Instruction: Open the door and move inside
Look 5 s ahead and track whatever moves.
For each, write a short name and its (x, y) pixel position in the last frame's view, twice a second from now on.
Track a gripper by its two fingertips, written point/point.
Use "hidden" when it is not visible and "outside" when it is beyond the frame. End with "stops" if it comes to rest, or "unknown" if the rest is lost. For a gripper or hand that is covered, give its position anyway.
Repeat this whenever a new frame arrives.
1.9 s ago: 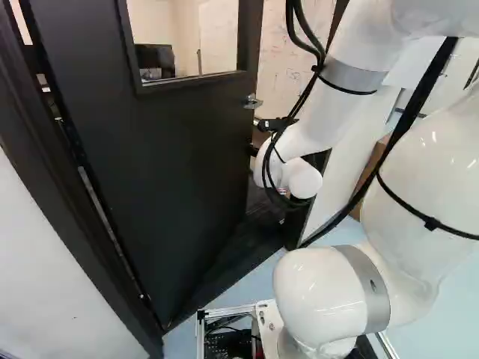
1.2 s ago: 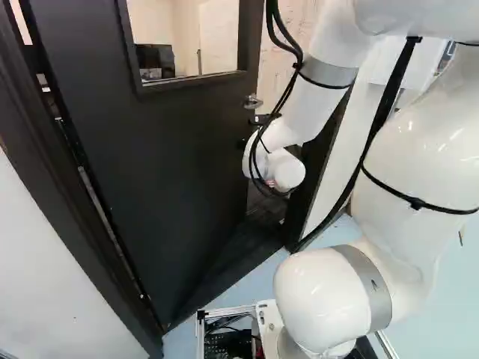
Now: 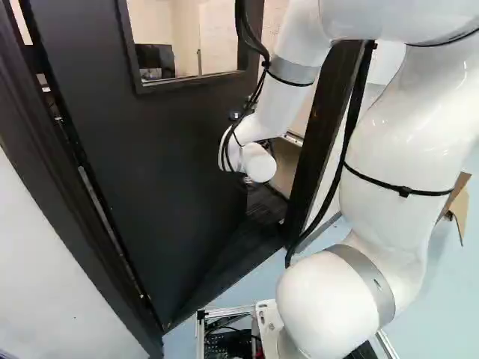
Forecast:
dark door with window: (166, 131) (166, 131) (164, 131) (161, 130) (158, 130) (156, 130) (153, 129) (149, 129) (147, 129) (142, 129) (138, 128)
robot's right gripper: (227, 137)/(256, 140) (221, 137)/(249, 140) (212, 137)/(241, 141) (204, 137)/(233, 141) (201, 137)/(230, 142) (198, 137)/(227, 143) (192, 138)/(221, 143) (187, 140)/(217, 141) (181, 141)/(212, 141) (175, 141)/(205, 141) (168, 141)/(199, 141)

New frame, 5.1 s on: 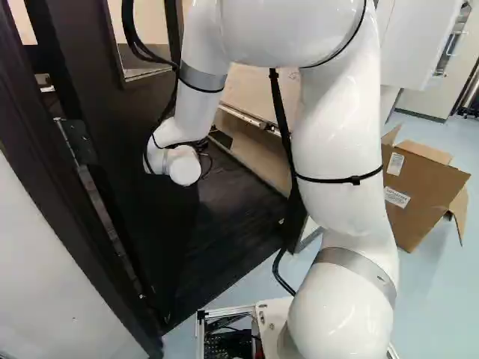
dark door with window: (137, 128) (132, 128) (127, 128) (122, 128) (118, 128) (115, 128) (110, 128) (105, 128) (100, 129) (95, 129) (92, 129)
robot's right gripper: (167, 141)/(198, 141) (158, 142)/(190, 140) (150, 143)/(182, 139) (144, 143)/(176, 138) (137, 145)/(170, 137) (133, 147)/(165, 136) (127, 148)/(160, 136) (123, 150)/(154, 135) (118, 151)/(149, 135) (114, 153)/(144, 135) (112, 155)/(141, 135)

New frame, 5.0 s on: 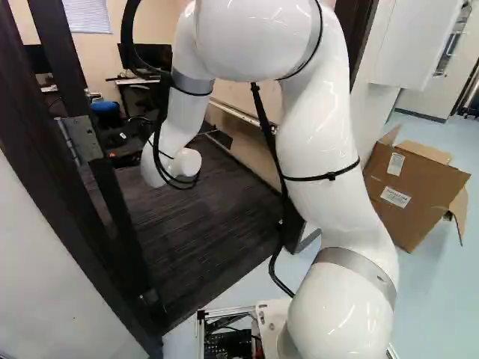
robot's right gripper: (112, 155)/(141, 135) (126, 150)/(154, 133) (143, 145)/(170, 130) (154, 142)/(181, 129) (161, 141)/(188, 129) (177, 140)/(204, 129) (200, 142)/(229, 134) (225, 149)/(255, 144) (240, 157)/(271, 154) (247, 162)/(279, 160) (248, 163)/(280, 161)

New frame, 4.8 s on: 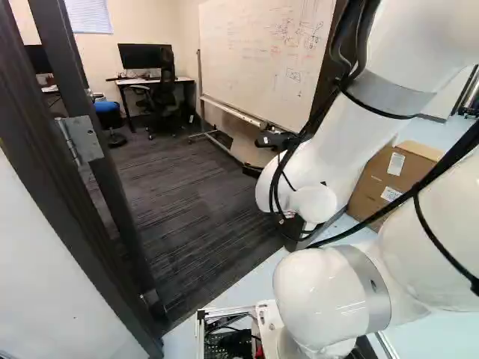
dark door with window: (93, 129) (93, 129) (91, 132) (90, 135) (91, 141) (92, 147) (96, 153) (100, 158) (104, 163) (97, 172) (91, 178)

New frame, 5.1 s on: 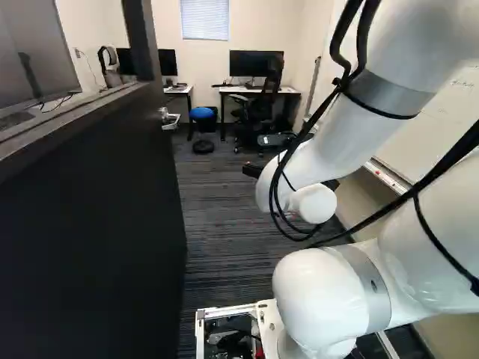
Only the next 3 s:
dark door with window: (90, 179) (85, 184) (78, 189) (70, 197) (66, 204) (61, 212) (58, 218)

